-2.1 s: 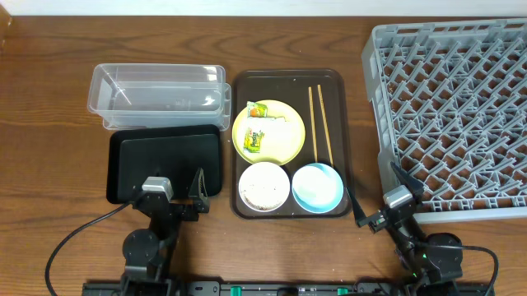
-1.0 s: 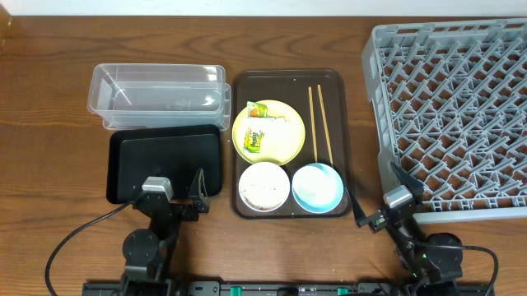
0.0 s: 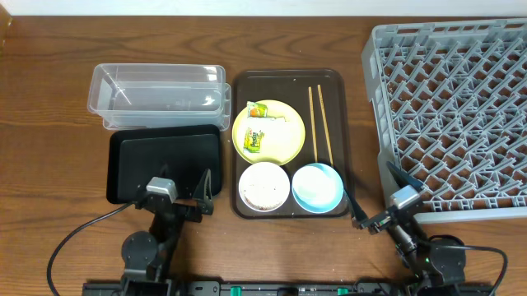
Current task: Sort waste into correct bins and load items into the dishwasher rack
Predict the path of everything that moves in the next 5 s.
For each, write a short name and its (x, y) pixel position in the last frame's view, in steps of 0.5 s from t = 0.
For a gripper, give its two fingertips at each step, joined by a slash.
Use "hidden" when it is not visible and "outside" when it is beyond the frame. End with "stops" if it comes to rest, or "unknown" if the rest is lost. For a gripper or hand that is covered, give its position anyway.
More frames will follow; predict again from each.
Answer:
white cup: (315, 185) (315, 185) (314, 184) (313, 183) (312, 174) (300, 159) (282, 143) (278, 139) (380, 121) (424, 162) (416, 169)
robot's left gripper: (172, 159)/(212, 169) (177, 142)/(219, 156) (226, 119)/(257, 133) (288, 160)/(314, 172) (304, 170)/(307, 171) (281, 129)/(281, 129) (265, 134)/(265, 135) stops
robot's right gripper: (346, 188)/(386, 164) (356, 164)/(399, 139) (331, 129)/(366, 118) (362, 127)/(399, 135) (363, 133)/(399, 142) (349, 128)/(381, 126) (284, 160)/(296, 126) (274, 158)/(282, 135) (373, 128)/(392, 129) (416, 159)/(439, 172) (402, 160)/(433, 179)

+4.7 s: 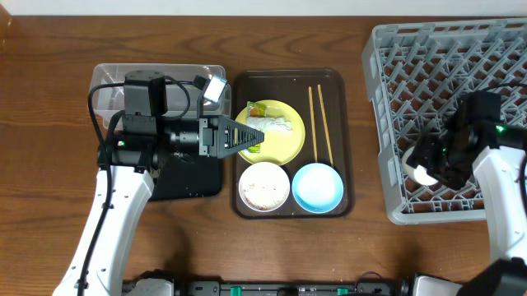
crumpled white napkin: (269, 124) (269, 124) (269, 124) (269, 124) hidden hidden hidden hidden (193, 102) (193, 102) hidden
green-yellow snack wrapper: (255, 127) (255, 127) (255, 127) (255, 127) (257, 130) (261, 135) (261, 135) (261, 135) (261, 136) (249, 131) (205, 95)
robot's left gripper: (264, 133)/(264, 138) (266, 133)/(267, 137) (285, 154)/(302, 160) (272, 106)/(294, 109) (278, 120)/(285, 121) (281, 105)/(282, 105) (194, 67)/(209, 66) (239, 91)/(261, 95) (257, 126)/(274, 130) (266, 117)/(267, 117) (185, 73)/(209, 71)
robot's right gripper: (410, 161)/(435, 175) (398, 147)/(429, 166) (371, 123)/(397, 127) (362, 127)/(388, 128) (363, 127)/(390, 129) stops

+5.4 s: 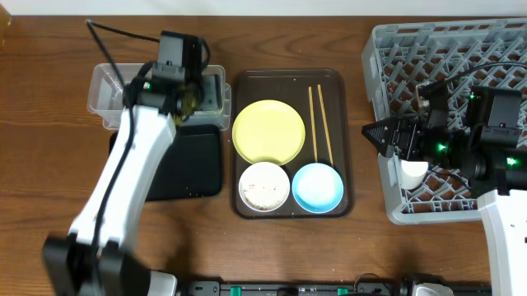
green-yellow snack wrapper: (189, 99) (201, 96) stops
light blue bowl: (317, 187) (317, 187) (317, 187) (315, 185) (309, 180) (308, 179) (309, 178) hidden (315, 192) stops
robot's left gripper: (197, 81)/(223, 81) (237, 133)/(251, 135) (279, 167)/(298, 171) (289, 172)/(302, 173) (288, 187)/(300, 188) (287, 185)/(305, 187) (323, 190)/(331, 195) (331, 199)/(336, 203) (303, 182)/(317, 190) (283, 173)/(298, 176) (286, 184)/(294, 185)

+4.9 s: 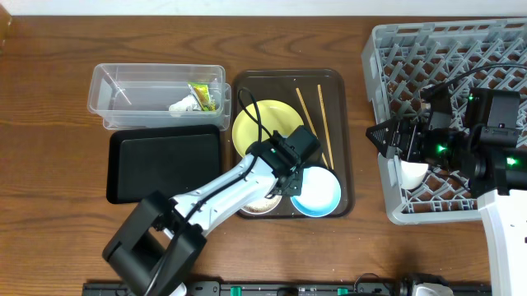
pinkish white bowl: (257, 189) (244, 177) (230, 165) (217, 152) (203, 147) (194, 144) (194, 146) (196, 151) (196, 150) (203, 156) (215, 169)
leftover rice: (257, 193) (240, 184) (221, 175) (203, 165) (187, 167) (177, 169) stops
robot's left gripper: (287, 180)/(295, 181) (289, 185)/(290, 185) (287, 161)/(288, 161) (229, 133)/(230, 133) (191, 131)/(191, 131) (189, 132)/(189, 132) (190, 131)/(190, 131) (193, 135)/(193, 135) (192, 132)/(192, 132) (202, 143)/(202, 143) (219, 159)/(220, 159)

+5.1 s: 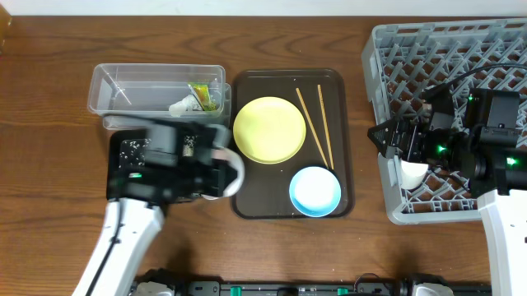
light blue bowl: (315, 192) (315, 192) (315, 192) (315, 192) (315, 192) (315, 192) (315, 192) (315, 192) (315, 190) (314, 187) (332, 164)
pinkish white bowl: (218, 173) (245, 183) (258, 188) stops
robot's left gripper: (241, 167)/(242, 167) (278, 177)/(284, 179) (261, 153)/(293, 164) (214, 131)/(257, 141) (144, 132)/(190, 133) (142, 162)/(184, 163) (149, 162)/(189, 163) stops
robot's right gripper: (370, 132)/(405, 137) (370, 132)/(405, 137) (370, 132)/(405, 137) (370, 132)/(405, 137) (370, 132)/(405, 137) (370, 132)/(405, 137) (370, 132)/(405, 137) (370, 132)/(405, 137) (327, 151)/(358, 152) (331, 184)/(344, 184) (348, 181)/(348, 181)

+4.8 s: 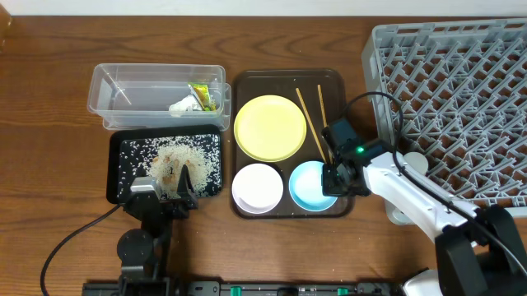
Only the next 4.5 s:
light blue bowl: (314, 186) (376, 129) (445, 76) (445, 64) (422, 91) (407, 108) stops
pinkish white bowl: (258, 188) (258, 188) (258, 188) (258, 188) (258, 188) (258, 188) (261, 189) (276, 181) (342, 132) (465, 76)
robot's right gripper: (337, 189)/(337, 189) (409, 113)/(409, 113) (479, 97)/(479, 97) (461, 81)/(461, 81) (438, 95)/(438, 95) (383, 116)/(403, 112) (273, 176)/(296, 165) (288, 186)/(289, 186) (365, 123)/(365, 123) (515, 100)/(515, 100)

